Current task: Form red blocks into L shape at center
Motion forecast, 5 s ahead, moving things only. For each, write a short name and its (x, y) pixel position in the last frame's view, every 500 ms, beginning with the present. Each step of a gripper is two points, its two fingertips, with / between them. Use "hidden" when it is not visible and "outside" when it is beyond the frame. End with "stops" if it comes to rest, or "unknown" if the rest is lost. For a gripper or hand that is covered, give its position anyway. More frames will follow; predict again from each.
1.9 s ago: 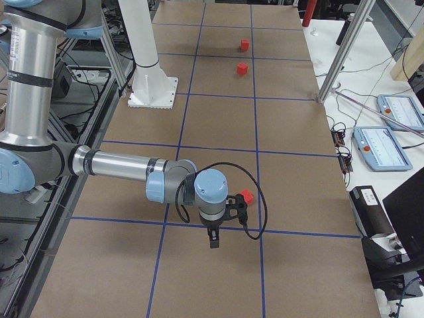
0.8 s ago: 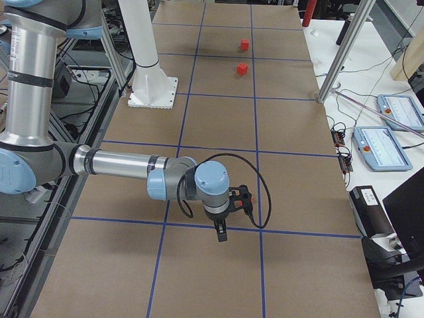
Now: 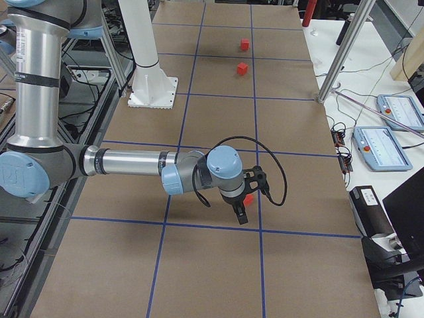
red block: (245, 198) (245, 198) (245, 198) (245, 198) (245, 198) (246, 195) (244, 180) (238, 140) (232, 106) (228, 101) (224, 97)
robot's right gripper: (235, 196)/(243, 219) (237, 183)/(245, 203) (245, 181)/(255, 198) (248, 183)/(258, 200) (244, 185)/(253, 202) (244, 190)/(249, 201) (251, 178)/(255, 188) (247, 135)/(249, 144) (233, 99)/(233, 106) (225, 88)/(224, 94) (222, 90)/(222, 96)

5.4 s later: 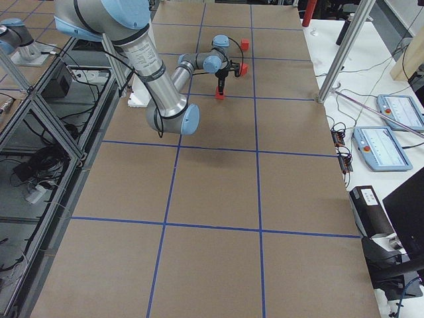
robot's left gripper: outside outside outside outside (254, 11)/(250, 16) (248, 37)/(243, 41) (246, 52)/(240, 57) (246, 63)/(241, 69) (246, 64)/(241, 71) (244, 66)/(240, 71) (244, 67)/(242, 71)
robot's right gripper: (222, 90)/(221, 96) (222, 90)/(221, 96) (222, 87)/(221, 96) (234, 84)/(233, 94) (264, 97)/(266, 110) (274, 137)/(280, 153) (261, 172)/(268, 191) (258, 177)/(263, 196) stops

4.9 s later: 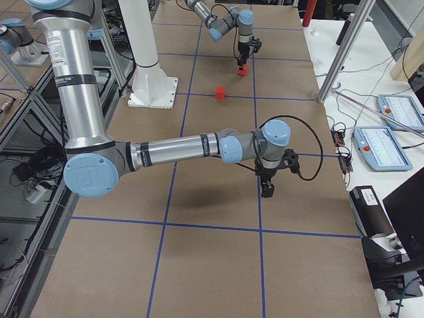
red block: (242, 70) (239, 78) (236, 84) (232, 89) (229, 93) stops
robot's left gripper: (244, 67)/(241, 71) (241, 73)/(240, 78) (233, 86)/(232, 91) (230, 89)/(229, 94) stops

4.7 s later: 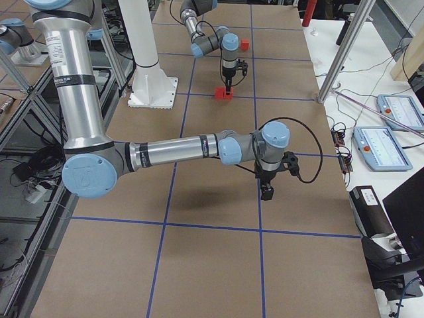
robot's left gripper: (228, 90)/(228, 96) (228, 90)/(227, 96) (228, 88)/(228, 96) (231, 81)/(230, 90) (238, 56)/(234, 64) (245, 34)/(240, 41) (245, 35)/(240, 41) (246, 34)/(245, 41) (249, 35)/(249, 42) (248, 37)/(248, 44) (246, 39)/(246, 46)

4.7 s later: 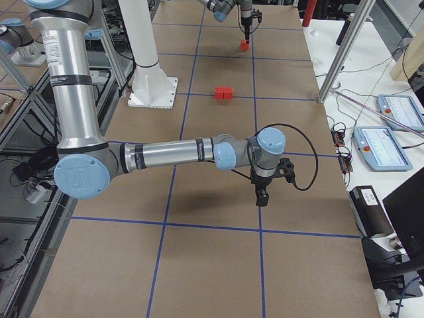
red block: (244, 45) (244, 45) (244, 45) (247, 44) (250, 44) (252, 46) (251, 49) (244, 51) (236, 54) (233, 59) (232, 66)
robot's left gripper: (247, 38)/(247, 45) (245, 39)/(245, 46) (244, 41)/(244, 48) (244, 44)/(243, 48) (249, 43)/(248, 47) (255, 45)/(253, 49) (250, 50)/(247, 54) (246, 51)/(241, 54) (240, 52)/(234, 55) (230, 59)/(223, 59) (235, 64)/(226, 64)

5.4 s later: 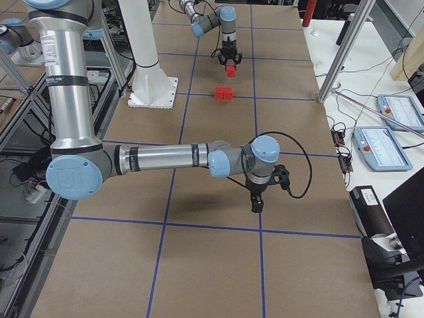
red block: (231, 71) (230, 76) (230, 81) (229, 83) (228, 84) stops
robot's left gripper: (235, 72)/(226, 72) (235, 78)/(227, 79) (235, 83)/(226, 83) (233, 84)/(224, 84) (231, 85)/(223, 85) stops

